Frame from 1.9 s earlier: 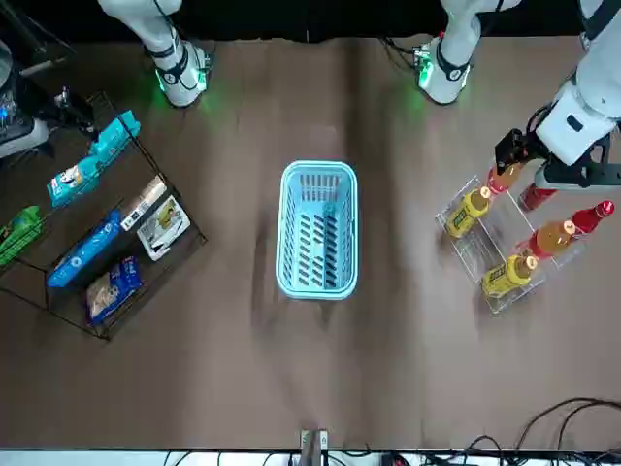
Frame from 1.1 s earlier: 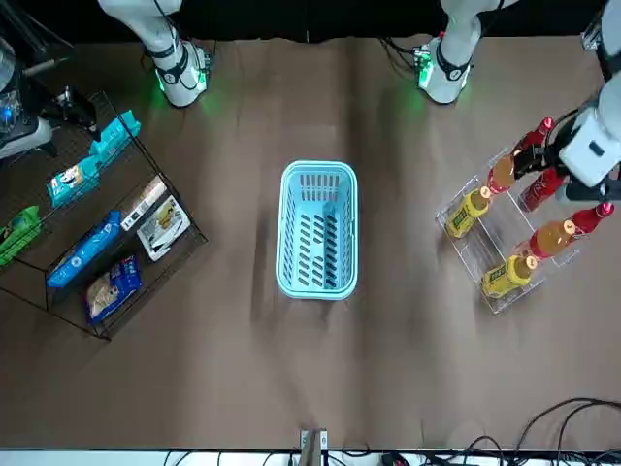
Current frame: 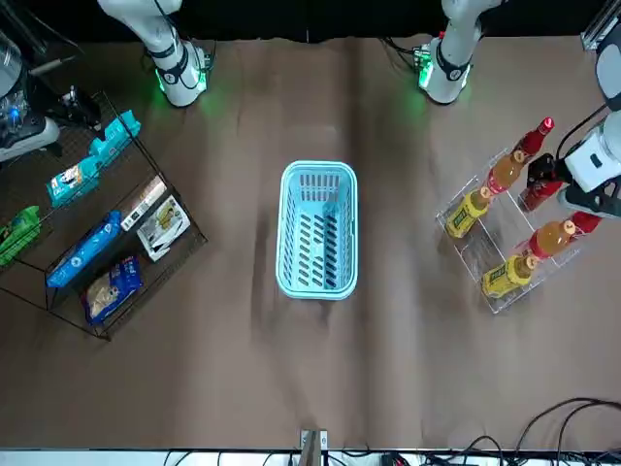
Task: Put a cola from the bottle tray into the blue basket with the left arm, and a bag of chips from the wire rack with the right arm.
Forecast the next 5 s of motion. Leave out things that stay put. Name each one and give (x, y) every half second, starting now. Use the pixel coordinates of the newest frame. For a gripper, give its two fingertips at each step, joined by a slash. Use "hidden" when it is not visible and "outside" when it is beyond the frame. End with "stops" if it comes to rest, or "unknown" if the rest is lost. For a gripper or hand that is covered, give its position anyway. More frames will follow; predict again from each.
red cola bottle: (542, 188) (542, 188) (542, 188) (543, 187) (543, 185) (544, 182) (545, 179) (546, 174) (563, 156) (551, 145) (491, 145)
teal bag of chips: (74, 182) (74, 182) (74, 182) (74, 182) (74, 182) (74, 182) (74, 182) (74, 181) (72, 177) (70, 173) (66, 170)
left gripper: (97, 142)/(106, 134) (96, 142)/(105, 134) (91, 144)/(100, 136) (83, 147)/(92, 139) (82, 148)/(91, 141) (80, 158)/(91, 150) (78, 169)/(90, 160) (76, 179)/(89, 169) stops
right gripper: (528, 173)/(536, 186) (539, 168)/(549, 180) (543, 165)/(554, 177) (550, 162)/(559, 173) (554, 160)/(562, 169) (556, 157)/(564, 167) (558, 155)/(566, 164) (561, 152)/(569, 161) (579, 131)/(586, 139) (570, 117)/(577, 126) (511, 119)/(517, 129)

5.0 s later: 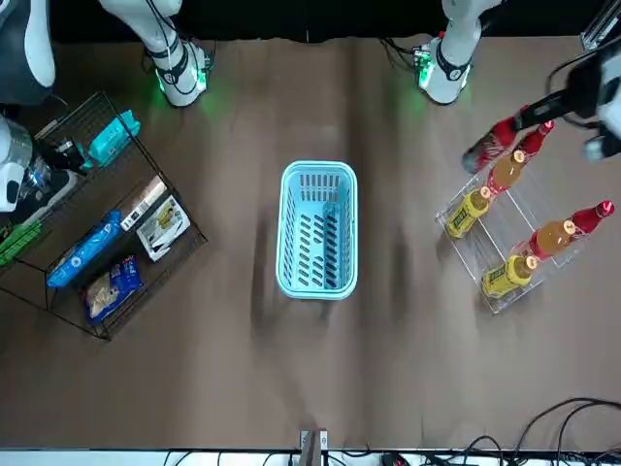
red cola bottle: (491, 145) (420, 168) (370, 183) (354, 194) (338, 205) (331, 213) stops
teal bag of chips: (66, 170) (64, 166) (59, 165) (58, 171) (56, 176) (55, 181) (52, 184) hidden hidden hidden hidden
left gripper: (78, 179)/(90, 167) (77, 175)/(90, 163) (74, 173)/(87, 161) (72, 177)/(86, 165) (71, 181)/(84, 169) (67, 185)/(81, 173) (68, 188)/(82, 177) (67, 188)/(81, 176) (64, 186)/(77, 174) (60, 183)/(73, 172) (60, 180)/(74, 168)
right gripper: (511, 119)/(517, 129) (430, 146)/(437, 156) (368, 158)/(378, 163) (350, 174)/(361, 178) (332, 189)/(344, 192) (324, 202)/(337, 205) (320, 203)/(339, 207) (333, 205)/(352, 211) (356, 211)/(372, 217) (380, 217)/(392, 224) (392, 221)/(403, 229)

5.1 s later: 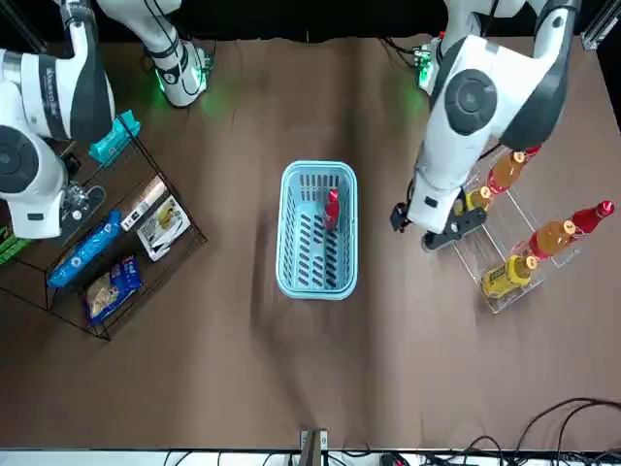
teal bag of chips: hidden hidden (115, 130) (212, 172) (305, 196) (310, 218) (310, 240) stops
left gripper: (61, 179)/(75, 167) (62, 156)/(76, 144) (120, 137)/(135, 126) (216, 176)/(232, 168) (304, 199)/(311, 187) (309, 222)/(312, 208) (310, 243)/(312, 227) (262, 232)/(270, 216) (180, 203)/(188, 186) (121, 182)/(123, 160) (120, 170)/(121, 148)
right gripper: (394, 222)/(405, 230) (443, 217)/(453, 227) (502, 170)/(506, 183) (508, 164)/(513, 178) stops

